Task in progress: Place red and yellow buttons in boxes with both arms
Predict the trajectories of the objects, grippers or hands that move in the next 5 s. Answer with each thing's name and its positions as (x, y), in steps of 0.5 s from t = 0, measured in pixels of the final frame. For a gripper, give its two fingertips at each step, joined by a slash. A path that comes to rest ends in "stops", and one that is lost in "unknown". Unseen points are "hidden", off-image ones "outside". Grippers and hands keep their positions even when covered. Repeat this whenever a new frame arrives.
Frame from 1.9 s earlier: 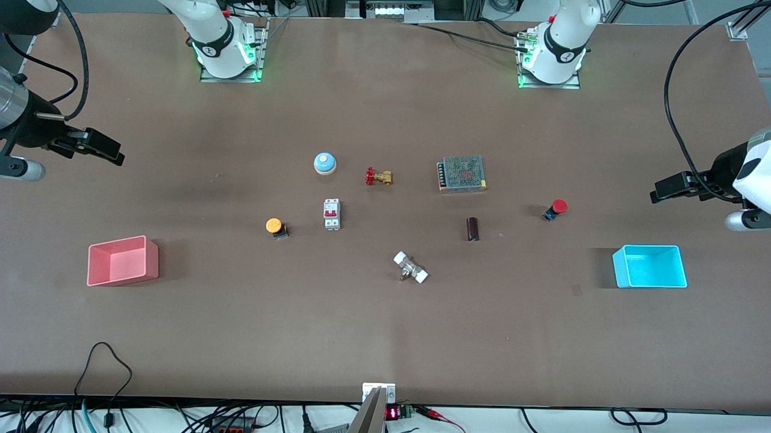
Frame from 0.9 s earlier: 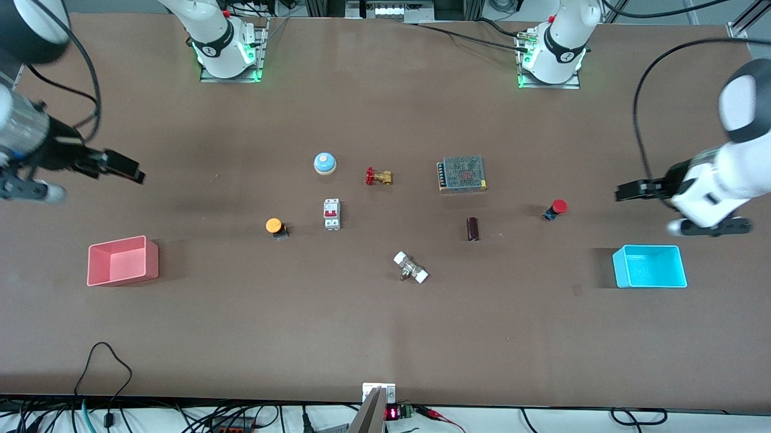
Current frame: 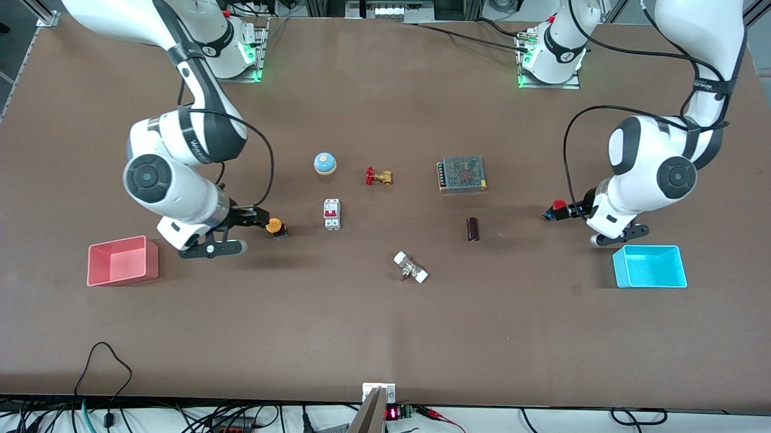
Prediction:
red push button: (555, 209) (555, 209) (555, 209) (555, 209) (555, 209) (570, 212) (632, 224) (663, 241) (661, 259) (654, 262) (647, 261)
robot's left gripper: (558, 216)/(588, 209) (550, 217)/(579, 208) (546, 216)/(574, 206) (541, 213)/(568, 203) (544, 211)/(561, 205) (550, 215)/(563, 212) (629, 218)/(644, 215) (655, 237)/(670, 236) (653, 260)/(667, 260) (644, 259)/(658, 259) (637, 257)/(650, 257)
robot's right gripper: (225, 228)/(261, 224) (243, 237)/(277, 233) (253, 238)/(285, 233) (261, 231)/(293, 225) (264, 233)/(294, 228) (268, 233)/(290, 228) (270, 234)/(284, 230) (242, 241)/(256, 238) (131, 235)/(150, 231) (91, 247)/(109, 241) (96, 263)/(113, 258)

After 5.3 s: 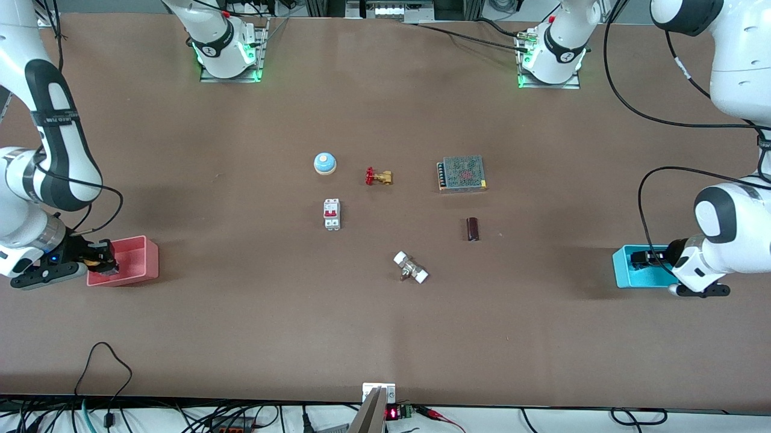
robot's left gripper: (633, 258)/(655, 258) (647, 265)/(685, 268) (638, 240)/(682, 242) (661, 197)/(707, 195) (660, 181)/(707, 180) (658, 178)/(704, 176) stops
robot's right gripper: (97, 268)/(113, 264) (107, 270)/(122, 266) (113, 269)/(128, 265) (115, 268)/(129, 265) (119, 267)/(133, 264) (111, 268)/(138, 261) (104, 267)/(137, 258) (71, 230)/(114, 224) (69, 181)/(118, 178) (74, 180)/(123, 176) (75, 180)/(124, 176)

